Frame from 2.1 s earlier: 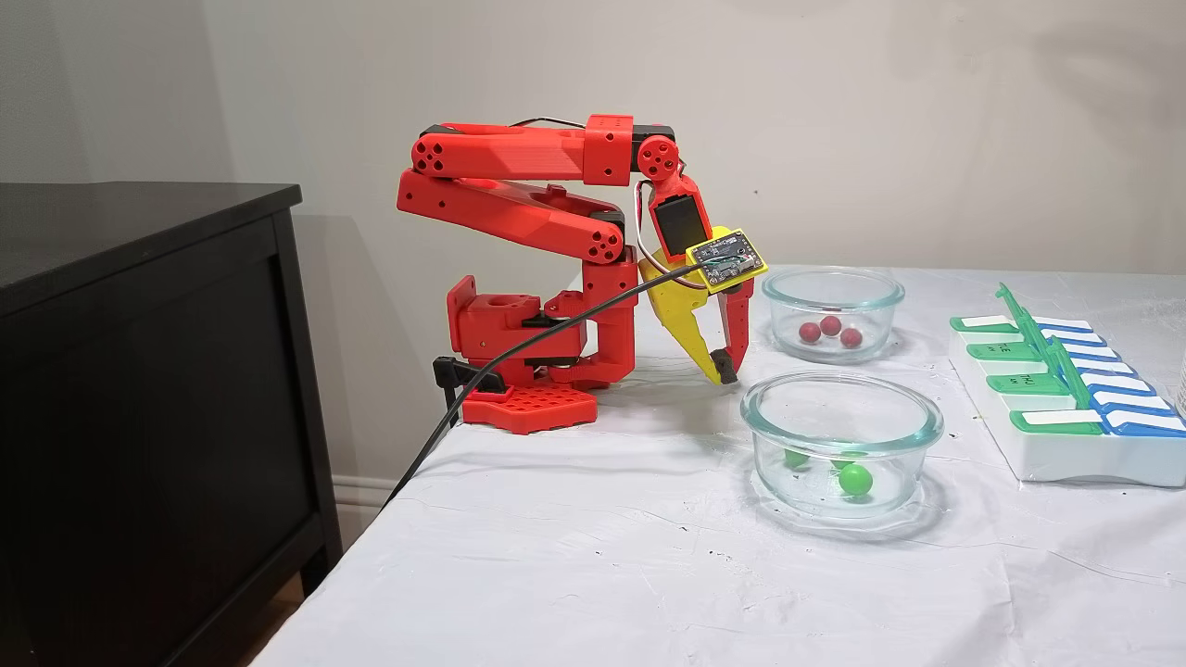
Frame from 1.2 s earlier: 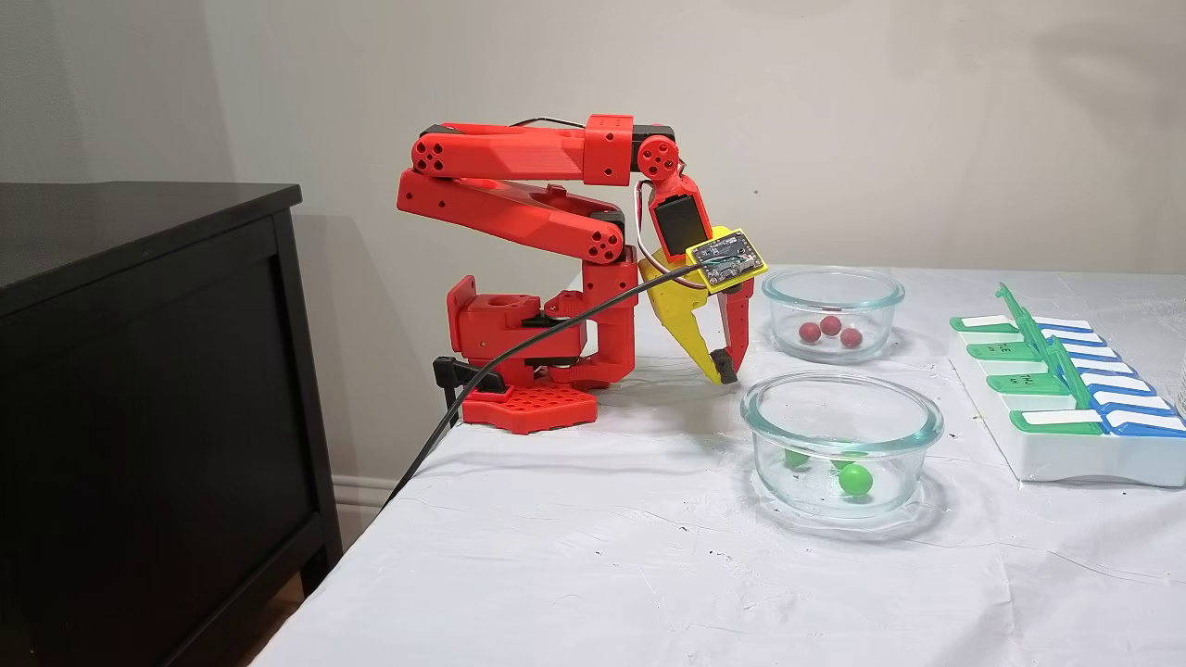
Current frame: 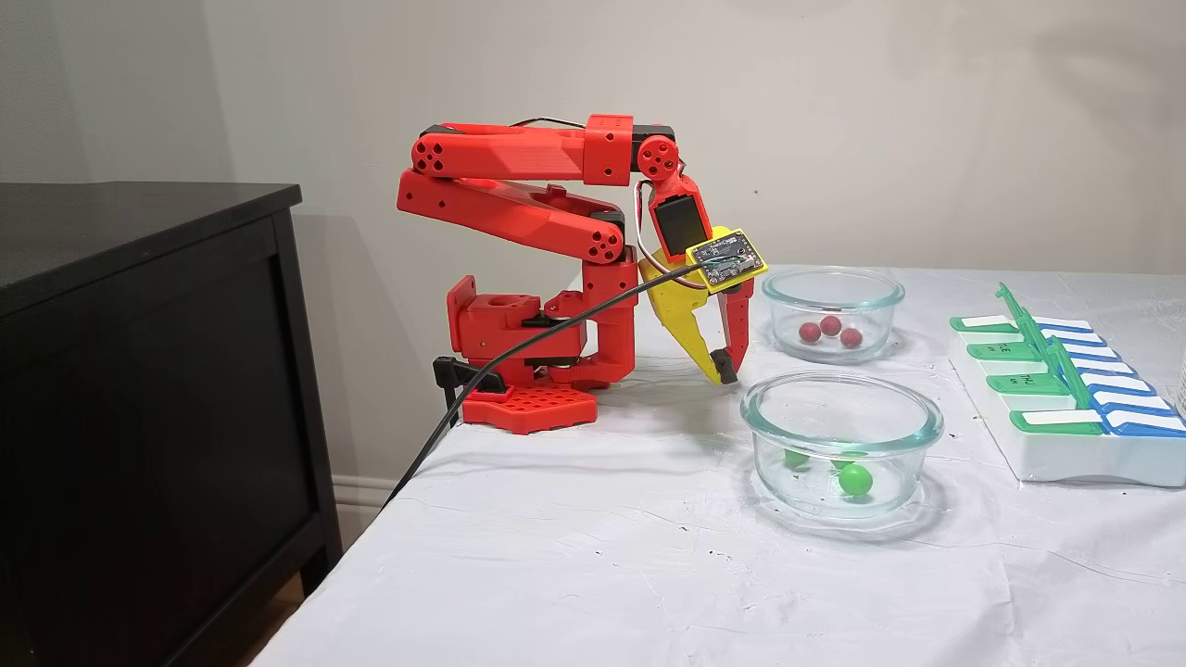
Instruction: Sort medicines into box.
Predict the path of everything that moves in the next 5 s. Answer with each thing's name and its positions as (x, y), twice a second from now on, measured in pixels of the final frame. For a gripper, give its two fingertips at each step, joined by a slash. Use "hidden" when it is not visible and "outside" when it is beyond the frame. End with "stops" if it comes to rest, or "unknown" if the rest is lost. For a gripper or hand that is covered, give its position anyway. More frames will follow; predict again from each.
gripper: (719, 384)/(732, 380) (719, 384)/(732, 380) (719, 384)/(732, 380) (719, 384)/(732, 380) (740, 307)/(753, 301) (773, 211)/(786, 203) (782, 243)/(795, 237) (798, 270)/(812, 264) (823, 283)/(839, 276) (833, 299)/(852, 290) (821, 318)/(843, 307)

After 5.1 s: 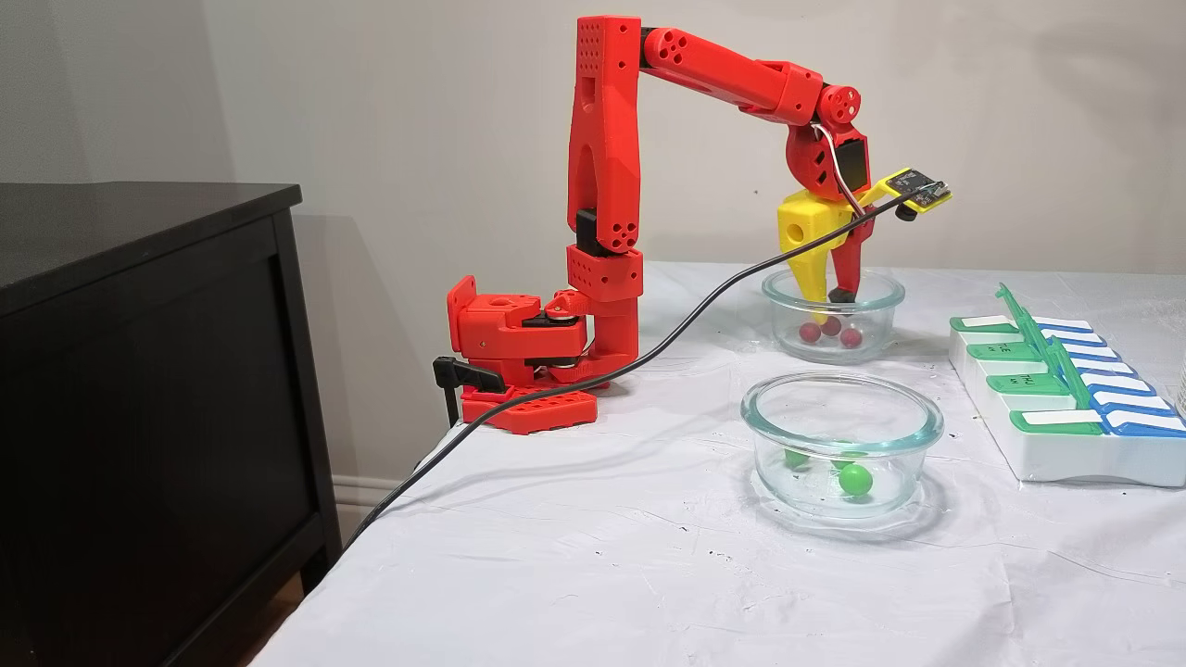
red pill ball: (830, 324) (830, 324) (832, 324) (835, 324) (831, 322) (846, 286) (920, 266) (970, 292) (969, 324) stops
gripper: (819, 321)/(841, 309) (815, 315)/(838, 306) (817, 327)/(840, 318) (824, 336)/(845, 326) (822, 335)/(840, 327) (837, 300)/(856, 291) (911, 280)/(935, 270) (962, 306)/(988, 295) (962, 339)/(986, 328) stops

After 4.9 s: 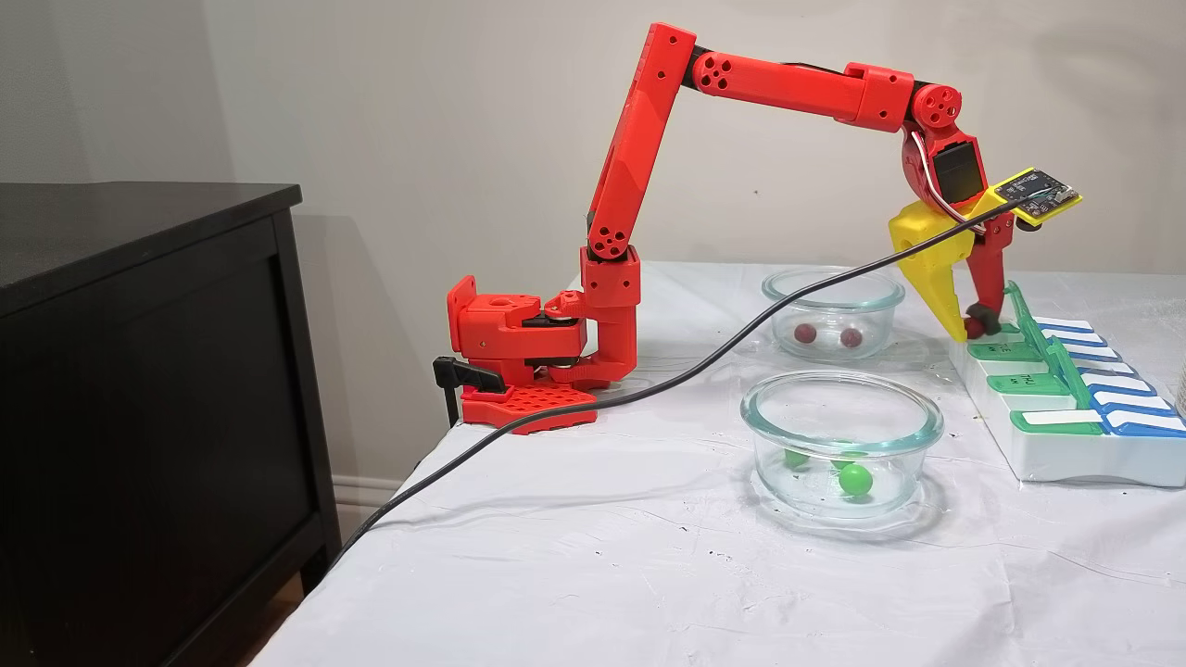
red pill ball: (804, 333) (804, 333) (804, 333) (804, 333) (805, 333) (806, 333) (808, 331) (808, 330) (805, 322) (872, 268) (980, 264)
gripper: (964, 341)/(991, 332) (960, 335)/(999, 321) (896, 324)/(930, 312) (833, 313)/(862, 303) (796, 313)/(823, 304) (800, 330)/(827, 319) (802, 341)/(831, 330) (801, 343)/(823, 333) (798, 334)/(816, 326) (865, 283)/(888, 275) (972, 283)/(1000, 270)

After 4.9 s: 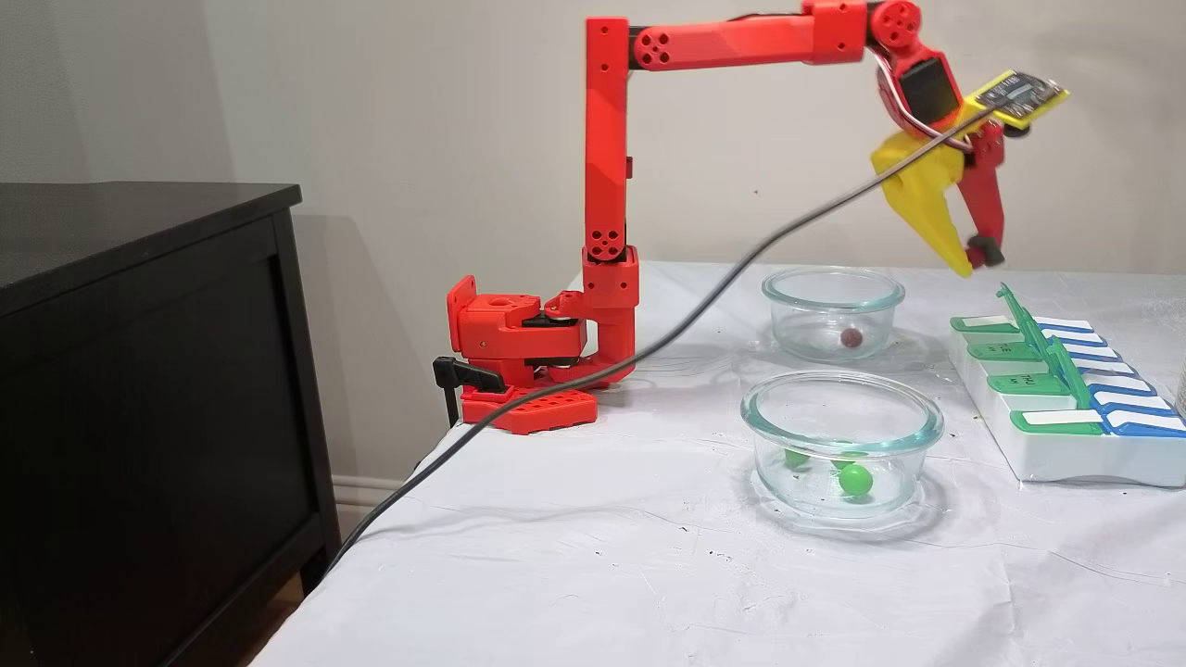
red pill ball: (975, 258) (1003, 291) (1001, 314) (1017, 330) hidden hidden hidden hidden hidden hidden hidden
red pill ball: (851, 337) (851, 337) (851, 337) (851, 337) (851, 337) (851, 337) (851, 337) (851, 337) (851, 337) (833, 329) (815, 321)
gripper: (967, 276)/(995, 263) (993, 309)/(1021, 298) (993, 333)/(1015, 321) (1010, 351)/(1033, 338) (1004, 355)/(1026, 343) (950, 330)/(967, 320) (828, 283)/(847, 278) (821, 304)/(845, 296) (839, 341)/(860, 328) (824, 337)/(842, 327) (808, 333)/(825, 326)

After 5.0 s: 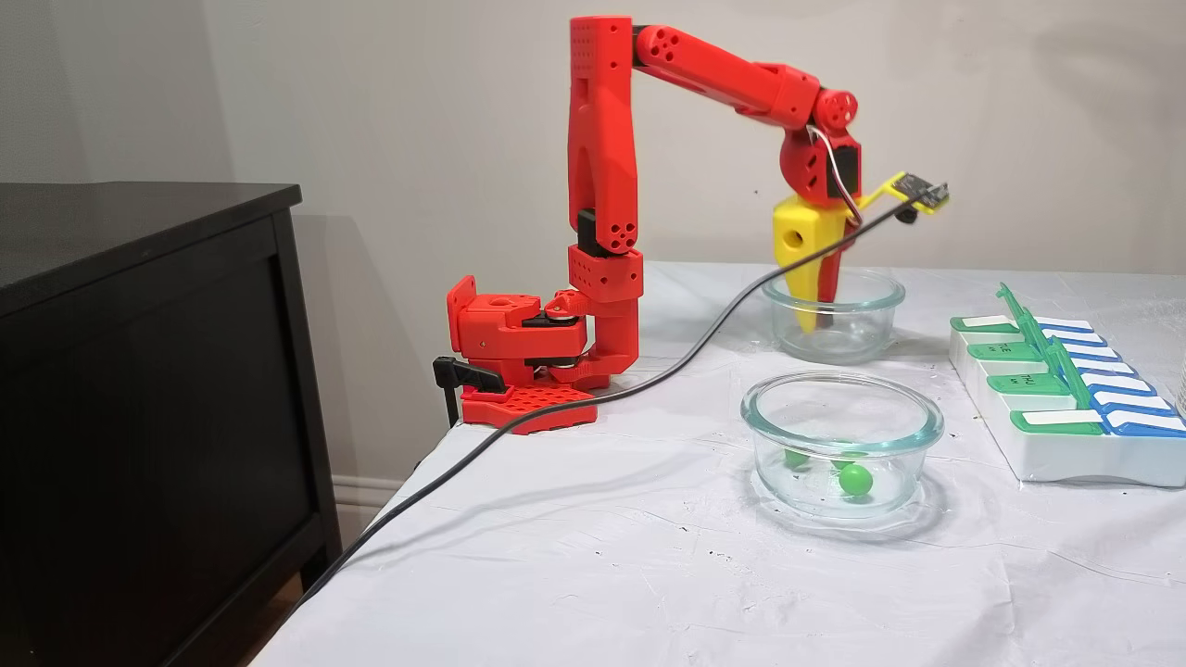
red pill ball: (815, 321) (877, 243) (932, 298) (986, 339) (1018, 368) hidden hidden hidden hidden hidden hidden
gripper: (808, 333)/(825, 326) (865, 256)/(888, 248) (919, 317)/(949, 306) (977, 358)/(1008, 345) (1011, 387)/(1042, 374) (1014, 405)/(1059, 386) (974, 382)/(1000, 374) (849, 374)/(868, 369) (782, 390)/(806, 384) (777, 420)/(808, 411) (778, 450)/(813, 439)

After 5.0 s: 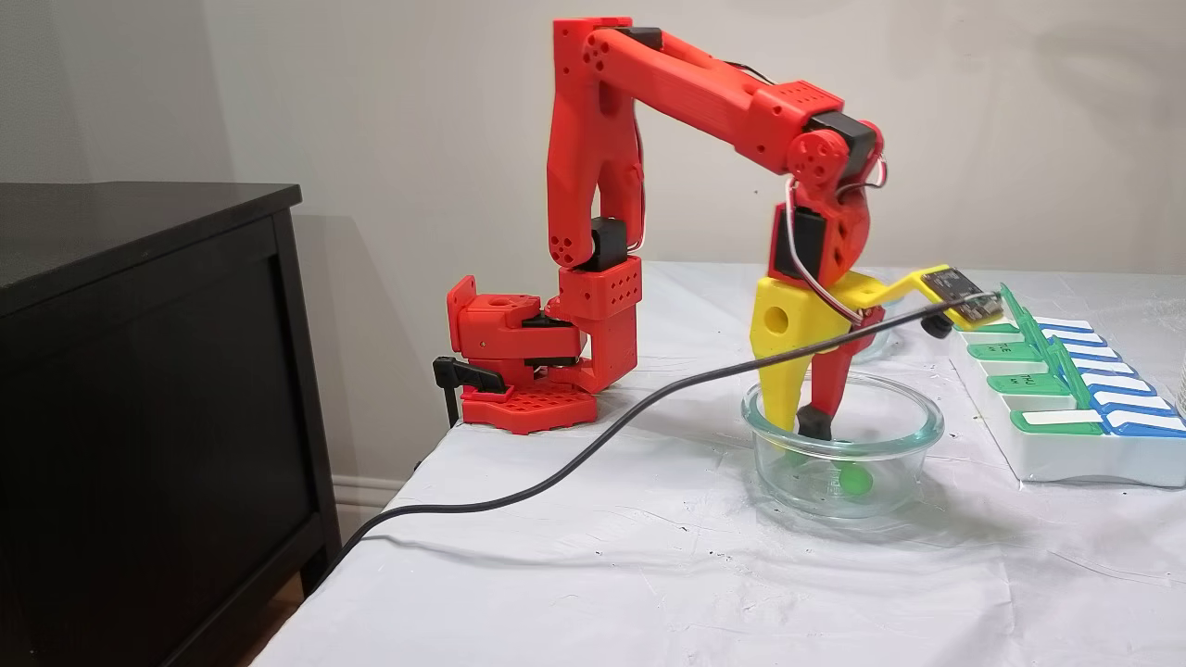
green pill ball: (797, 454) (797, 454) (795, 454) (877, 363) (914, 340) (952, 317) (990, 295) (991, 304) hidden hidden hidden
gripper: (778, 450)/(813, 439) (775, 461)/(808, 450) (778, 463)/(808, 452) (862, 378)/(895, 371) (901, 355)/(933, 345) (941, 332)/(972, 319) (980, 309)/(1010, 293) (982, 322)/(1014, 301) (970, 321)/(999, 302) (924, 318)/(943, 311) (888, 324)/(908, 321)

